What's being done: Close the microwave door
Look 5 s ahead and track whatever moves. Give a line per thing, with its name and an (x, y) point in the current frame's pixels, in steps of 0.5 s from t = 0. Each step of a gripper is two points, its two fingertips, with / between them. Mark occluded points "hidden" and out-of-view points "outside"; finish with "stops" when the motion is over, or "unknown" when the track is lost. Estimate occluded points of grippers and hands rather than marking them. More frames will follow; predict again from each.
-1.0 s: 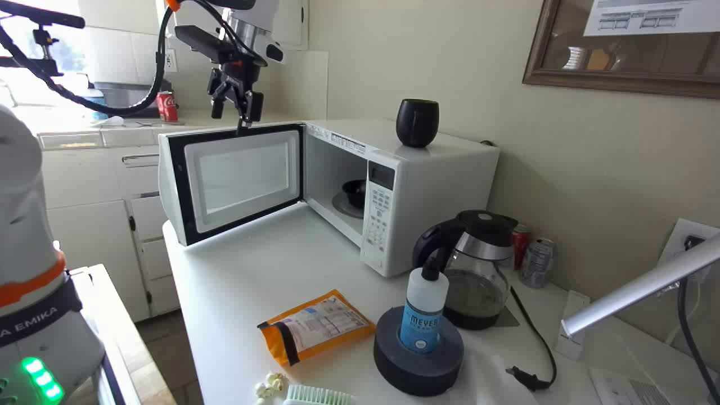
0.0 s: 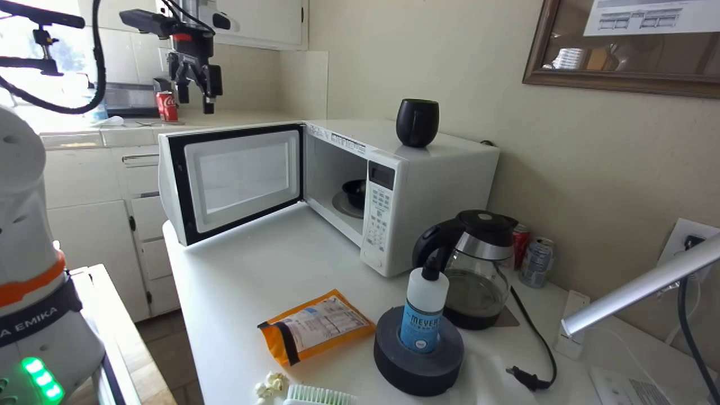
white microwave door: (236, 180) (236, 180) (236, 180) (244, 183) (273, 189) (286, 189) (284, 190) (279, 189) (293, 189) (306, 189) (323, 187)
gripper: (210, 114)/(186, 104) (194, 117)/(178, 112) (192, 134)/(177, 130) (209, 139)/(194, 142) (246, 122)/(241, 129) (260, 140)/(264, 135) (263, 148)/(261, 133) (231, 140)/(227, 128) (245, 163)/(244, 150) (289, 166)/(287, 154) (292, 165)/(290, 153)

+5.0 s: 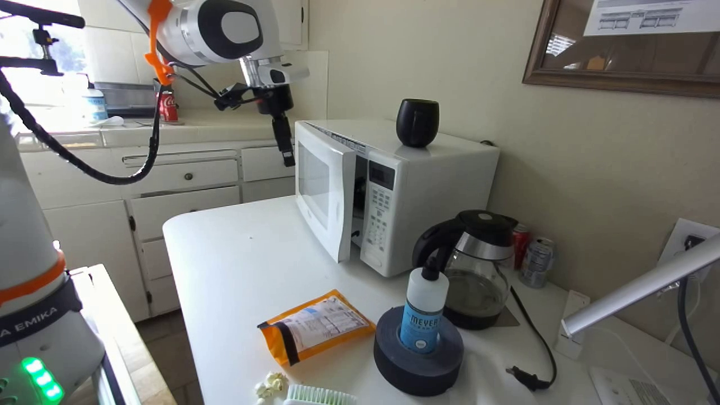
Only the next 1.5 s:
gripper: (292, 165)/(290, 153) (324, 165)/(314, 157) (349, 166)/(335, 158) (358, 173)/(340, 167)

